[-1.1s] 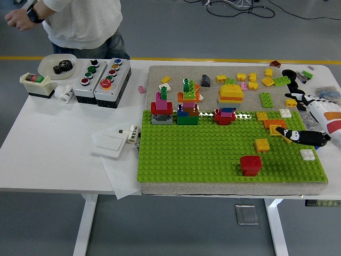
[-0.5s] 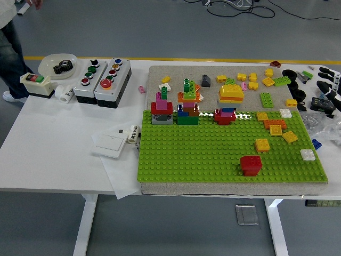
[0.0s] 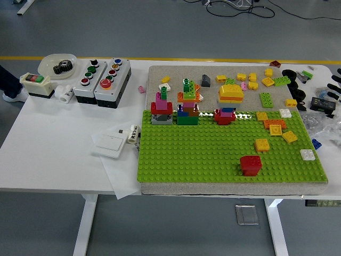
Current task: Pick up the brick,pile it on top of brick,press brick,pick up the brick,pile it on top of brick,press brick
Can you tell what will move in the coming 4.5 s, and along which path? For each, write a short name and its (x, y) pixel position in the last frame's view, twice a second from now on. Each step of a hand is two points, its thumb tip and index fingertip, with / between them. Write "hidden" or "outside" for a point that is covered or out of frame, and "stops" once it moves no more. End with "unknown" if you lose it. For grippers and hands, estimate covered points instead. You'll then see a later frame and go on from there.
five-fingered robot hand: (340, 105)/(328, 94) (340, 102)/(328, 91) (340, 102)/(330, 90) (340, 106)/(331, 94) (340, 107)/(334, 96) (340, 109)/(335, 96) (340, 112)/(328, 100) (340, 115)/(324, 103) (340, 114)/(326, 102) (340, 108)/(329, 96)

